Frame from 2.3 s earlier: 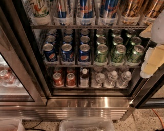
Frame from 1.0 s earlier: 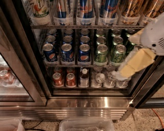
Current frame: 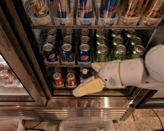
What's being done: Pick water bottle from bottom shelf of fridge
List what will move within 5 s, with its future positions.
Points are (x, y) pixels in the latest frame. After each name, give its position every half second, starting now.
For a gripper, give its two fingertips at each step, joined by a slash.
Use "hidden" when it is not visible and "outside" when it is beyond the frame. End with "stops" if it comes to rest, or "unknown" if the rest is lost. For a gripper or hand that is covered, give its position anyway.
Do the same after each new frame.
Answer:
robot gripper: (74, 94)/(92, 65) (63, 94)/(79, 64) (59, 94)/(75, 63) (63, 98)/(80, 67) (73, 105)/(91, 75) (84, 111)/(102, 82) (86, 112)/(106, 84) (86, 110)/(108, 84) (88, 103)/(114, 81) (86, 104)/(111, 82) (85, 104)/(110, 82)

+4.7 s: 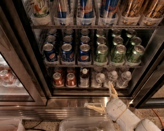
robot gripper: (85, 105)/(109, 82) (85, 103)/(110, 82) (84, 102)/(110, 83) (83, 102)/(109, 85) (83, 100)/(109, 86) (84, 98)/(110, 86) (85, 97)/(111, 87) (85, 97)/(111, 88) (86, 97)/(112, 88) (86, 97)/(112, 88) (93, 91)/(105, 88)

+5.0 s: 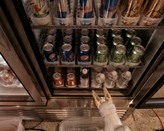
robot gripper: (93, 91)/(105, 88) (91, 92)/(106, 87) (90, 90)/(106, 86) (90, 88)/(105, 84) (90, 85)/(105, 82) (89, 83)/(104, 80) (88, 81)/(104, 78) (89, 79)/(103, 76) (88, 78)/(103, 76) (89, 77)/(103, 75) (91, 77)/(102, 75)

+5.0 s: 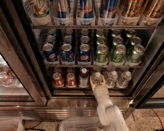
clear water bottle: (97, 79) (97, 79) (98, 80) (98, 81) (98, 82) (98, 84) (96, 89) (96, 90) (96, 91) stops
robot gripper: (91, 77)/(102, 75) (91, 77)/(102, 75) (92, 77)/(103, 75) (92, 79)/(103, 76) (91, 80)/(102, 77) (91, 82)/(102, 79) (89, 87)/(100, 84) (89, 88)/(100, 84) (89, 88)/(100, 85) stops

